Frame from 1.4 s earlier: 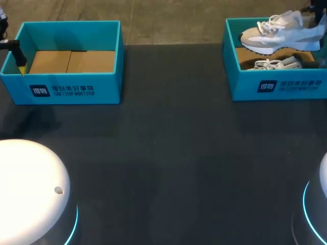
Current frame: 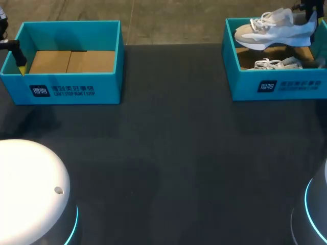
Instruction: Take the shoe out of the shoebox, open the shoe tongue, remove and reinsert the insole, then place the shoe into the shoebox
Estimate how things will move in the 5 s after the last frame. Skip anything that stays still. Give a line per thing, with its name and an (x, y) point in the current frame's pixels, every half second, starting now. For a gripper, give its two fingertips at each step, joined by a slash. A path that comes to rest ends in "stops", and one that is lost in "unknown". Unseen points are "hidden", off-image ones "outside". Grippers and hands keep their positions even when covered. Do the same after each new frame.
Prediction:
white sneaker: (276, 31) (274, 35) (273, 39) (272, 43) (274, 45) (275, 45) (275, 47) (274, 49) stops
robot's right gripper: (315, 25)/(318, 24) (311, 30)/(314, 29) (310, 35)/(313, 35) (307, 41)/(310, 40) (307, 44)/(310, 43) (311, 43)/(313, 42) (309, 47)/(312, 46) (308, 51)/(311, 50) (305, 51)/(311, 50) (300, 49)/(317, 46) (297, 34)/(320, 31)

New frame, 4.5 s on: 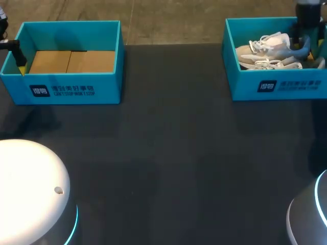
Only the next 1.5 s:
robot's right gripper: (300, 49)/(317, 46) (297, 34)/(320, 31) (296, 23)/(321, 21) (289, 25)/(315, 23)

